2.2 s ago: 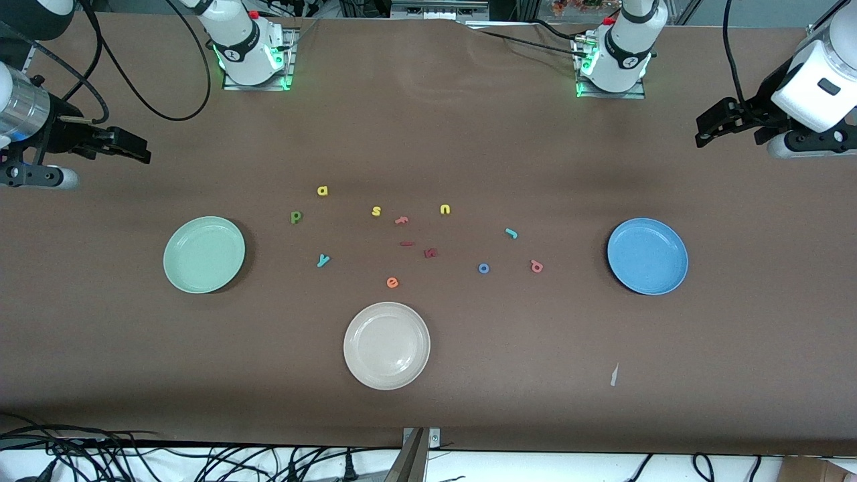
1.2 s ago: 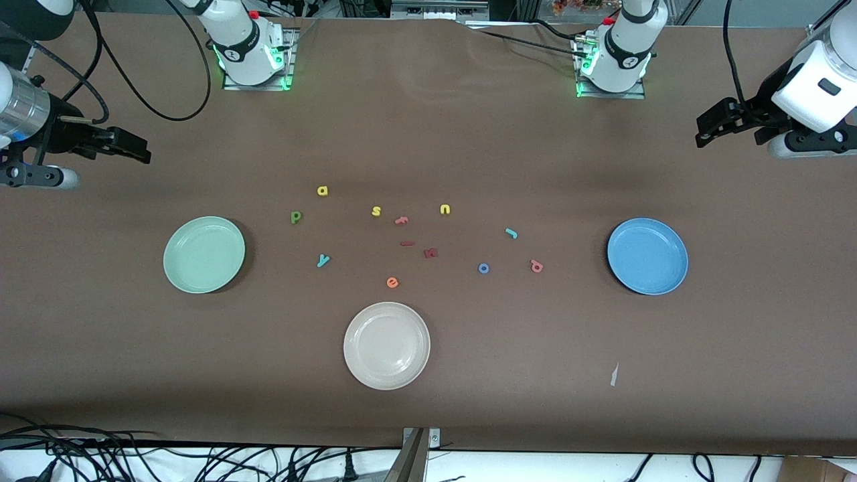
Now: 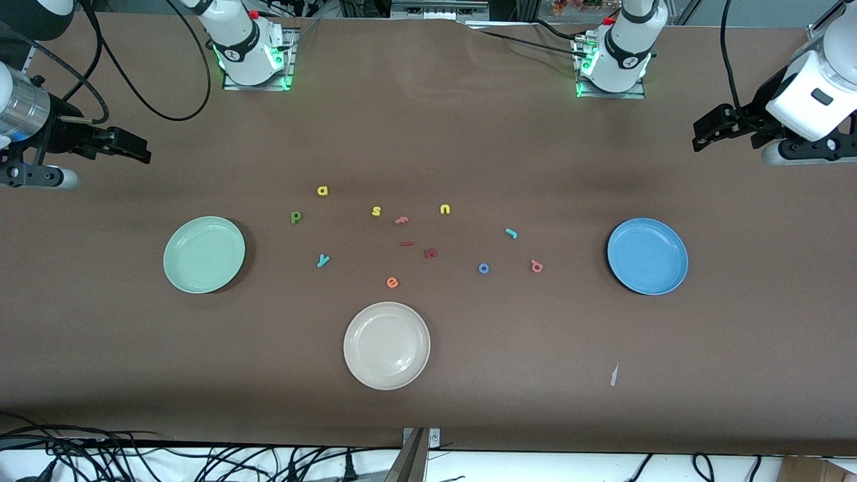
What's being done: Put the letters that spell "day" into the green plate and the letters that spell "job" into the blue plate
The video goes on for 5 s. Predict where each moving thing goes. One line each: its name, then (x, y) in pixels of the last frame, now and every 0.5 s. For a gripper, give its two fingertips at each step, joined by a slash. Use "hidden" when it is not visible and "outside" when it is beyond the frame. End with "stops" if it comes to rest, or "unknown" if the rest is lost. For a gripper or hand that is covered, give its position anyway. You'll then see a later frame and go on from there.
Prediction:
robot's left gripper: (697, 145)/(750, 142) (685, 161)/(737, 158) (662, 177)/(710, 176) (597, 231)/(640, 234) (542, 257)/(580, 262) (525, 262)/(559, 267) (519, 259)/(552, 265) (526, 263)/(546, 266) (531, 265)/(543, 267) (576, 263)/(589, 265) (626, 244)/(638, 246)
robot's right gripper: (98, 155)/(147, 159) (98, 155)/(147, 159) (103, 158)/(151, 160) (130, 172)/(176, 170) (192, 182)/(236, 178) (273, 189)/(312, 188) (295, 189)/(329, 189) (300, 189)/(333, 188) (305, 190)/(333, 189) stops

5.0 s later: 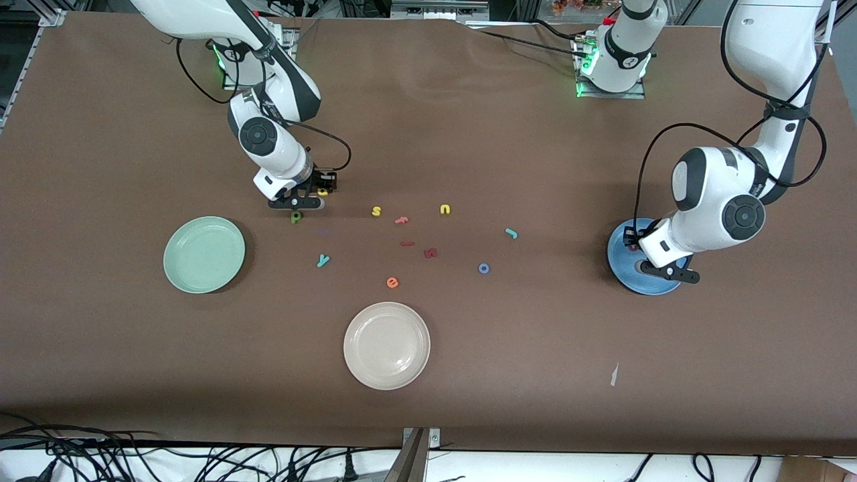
yellow letter a: (323, 190) (323, 190) (323, 190) (323, 190) (323, 190) hidden hidden (221, 254) stops
robot's left gripper: (627, 243)/(639, 245) (623, 240)/(641, 245) (573, 237)/(595, 244) (504, 218)/(533, 222) (503, 225)/(527, 221) (501, 233)/(523, 227) (500, 234)/(517, 230) (504, 233)/(509, 232) (512, 238)/(517, 237) (591, 254)/(595, 254) (627, 245)/(632, 246)
robot's right gripper: (310, 190)/(330, 190) (312, 190)/(328, 191) (313, 191)/(329, 192) (315, 193)/(328, 194) (317, 194)/(327, 195) (302, 197)/(313, 198) (236, 224)/(247, 224) (208, 246)/(220, 245) (208, 245)/(243, 246) (244, 229)/(278, 236) (266, 216)/(297, 227)

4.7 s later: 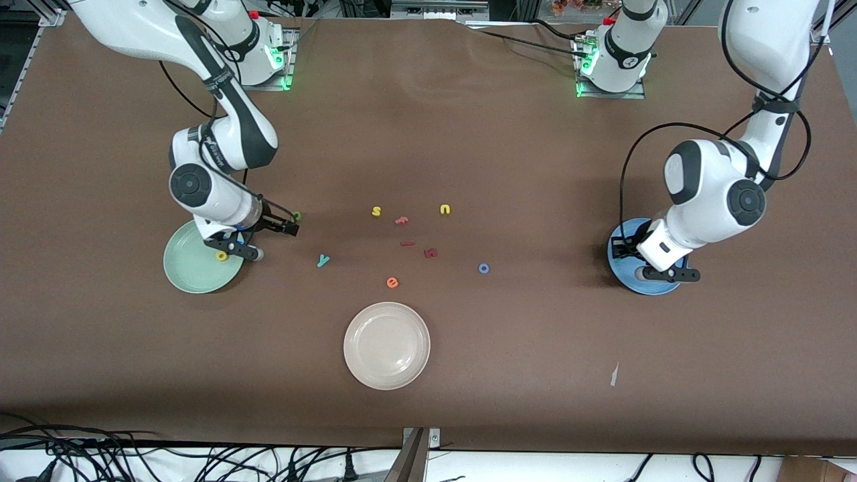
robot's left gripper: (615, 253)/(619, 254) (638, 243)/(644, 244) (628, 245)/(649, 249) (540, 243)/(565, 249) (504, 242)/(531, 248) (488, 251)/(515, 257) (474, 248)/(500, 254) (470, 252)/(496, 257) (466, 258)/(492, 262) (472, 263)/(497, 267) (475, 265)/(493, 267)
robot's right gripper: (260, 222)/(292, 232) (270, 214)/(300, 224) (277, 209)/(305, 218) (284, 211)/(304, 217) (287, 213)/(301, 217) (289, 213)/(300, 217) (289, 213)/(299, 216) (285, 215)/(295, 217) (232, 234)/(244, 235) (203, 251)/(225, 251) (223, 250)/(258, 255)

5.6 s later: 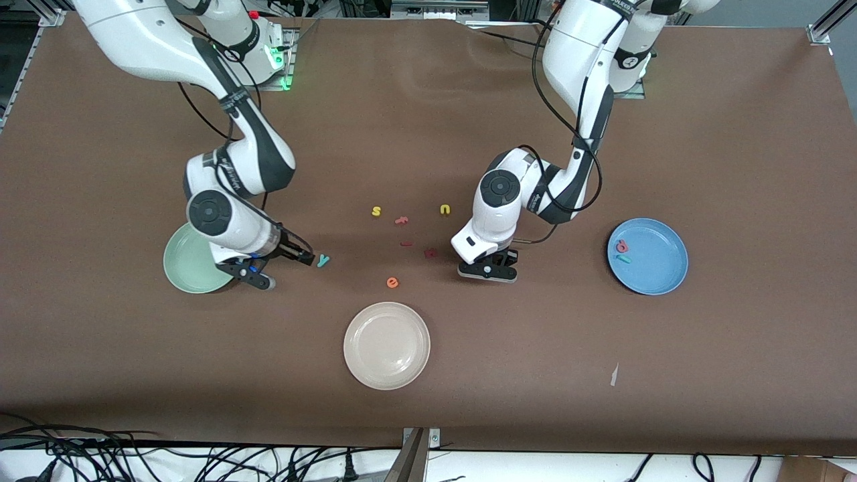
teal letter y: (323, 260) (323, 260) hidden hidden hidden hidden hidden hidden hidden hidden (232, 245)
robot's left gripper: (480, 267)/(490, 268) (522, 289)/(532, 291) (607, 281)/(618, 285) (653, 255)/(663, 259) (645, 249)/(672, 260) (657, 236)/(694, 250) (700, 192)/(746, 209) (736, 132)/(788, 143) (707, 139)/(761, 140) (686, 152)/(738, 150) (685, 161)/(736, 155)
robot's right gripper: (275, 244)/(306, 259) (297, 250)/(325, 268) (308, 251)/(336, 268) (310, 253)/(334, 267) (314, 256)/(331, 266) (319, 259)/(327, 265) (317, 260)/(324, 264) (292, 257)/(299, 259) (243, 255)/(249, 256) (215, 256)/(220, 257) (196, 242)/(226, 243)

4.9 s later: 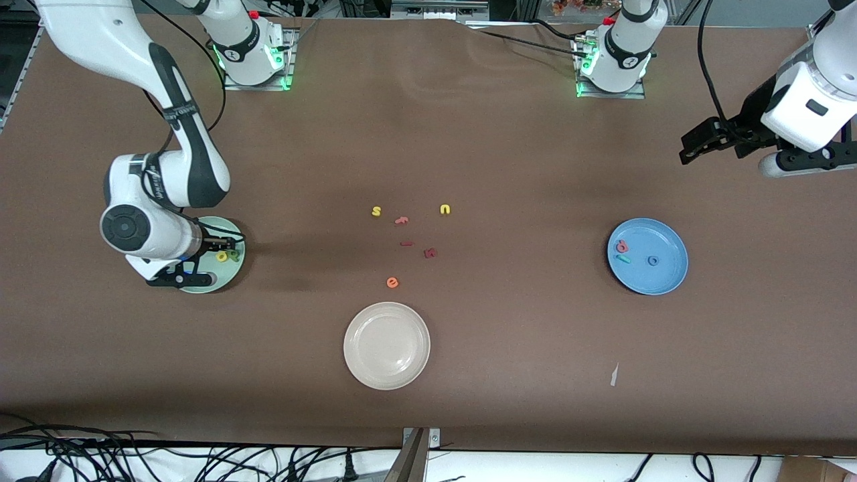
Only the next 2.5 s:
robot's left gripper: (683, 157)/(734, 152) (700, 167)/(753, 158) (714, 170)/(766, 159) stops
robot's right gripper: (202, 247)/(227, 247) (178, 223)/(221, 224) (154, 196)/(202, 196) (122, 179)/(174, 176) (100, 167)/(153, 164) (97, 155)/(150, 152)

